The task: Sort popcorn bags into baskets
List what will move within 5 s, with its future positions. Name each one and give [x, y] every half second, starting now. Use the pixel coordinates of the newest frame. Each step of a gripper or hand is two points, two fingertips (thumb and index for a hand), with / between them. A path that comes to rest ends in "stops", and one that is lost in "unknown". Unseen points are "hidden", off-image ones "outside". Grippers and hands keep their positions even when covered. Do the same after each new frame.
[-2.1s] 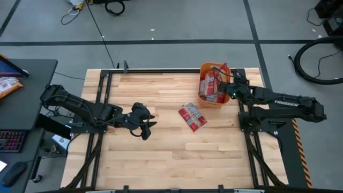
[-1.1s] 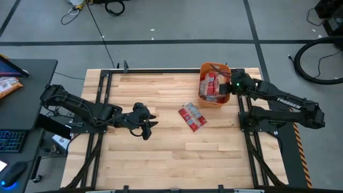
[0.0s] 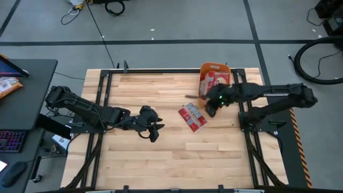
red popcorn bag: [192, 117] [192, 117] [192, 117] [192, 117] [192, 117] [192, 123] [192, 128] stops
robot's left gripper: [163, 120]/[165, 125] [161, 124]/[163, 129] [156, 131]/[157, 136] [156, 131]/[157, 135] [156, 131]/[157, 135] [156, 131]/[157, 135] [156, 129]/[158, 134] stops
robot's right gripper: [205, 105]/[207, 103] [196, 118]/[198, 115] [195, 119]/[197, 116] [194, 120]/[194, 117] [192, 129]/[191, 125] [198, 119]/[198, 115] [189, 137]/[188, 133] [186, 126]/[185, 122] [193, 127]/[191, 120] [197, 128]/[195, 123] [196, 126]/[196, 124]

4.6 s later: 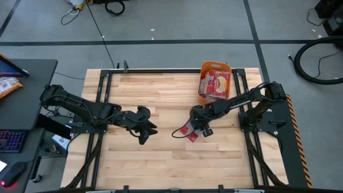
red popcorn bag: [192, 129] [192, 127] [191, 117] [188, 94] [204, 70] [215, 62] [216, 75] [216, 79] stops
robot's left gripper: [157, 127]/[158, 132] [157, 127]/[158, 132] [157, 127]/[158, 132] [157, 128]/[158, 132] [157, 129]/[158, 134] [158, 122]/[159, 128] [157, 119]/[158, 125] [157, 120]/[158, 126] [157, 119]/[158, 125] [147, 109]/[148, 114] [139, 107]/[140, 111]
robot's right gripper: [198, 128]/[195, 123] [196, 125]/[196, 125] [196, 119]/[196, 119] [189, 98]/[189, 98] [210, 69]/[210, 68] [219, 62]/[219, 62] [217, 74]/[217, 74] [222, 81]/[223, 81] [220, 82]/[225, 83] [224, 75]/[229, 76] [226, 73]/[231, 73]

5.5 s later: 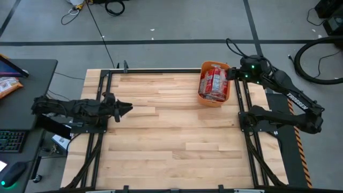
robot's right gripper: [225, 71]/[230, 71] [219, 75]/[223, 75] [215, 83]/[218, 83] [212, 85]/[214, 86] [210, 91]/[210, 91] [208, 98]/[208, 98] [207, 103]/[208, 103] [208, 103]/[208, 103] [207, 109]/[207, 106] stops

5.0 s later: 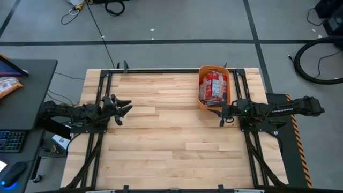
human hand: outside outside outside [4, 173]/[24, 160] [2, 177]/[22, 162] [2, 177]/[21, 162] [2, 174]/[20, 160] [2, 174]/[20, 160] [4, 173]/[22, 162] [3, 173]/[20, 162] [1, 173]/[16, 160]

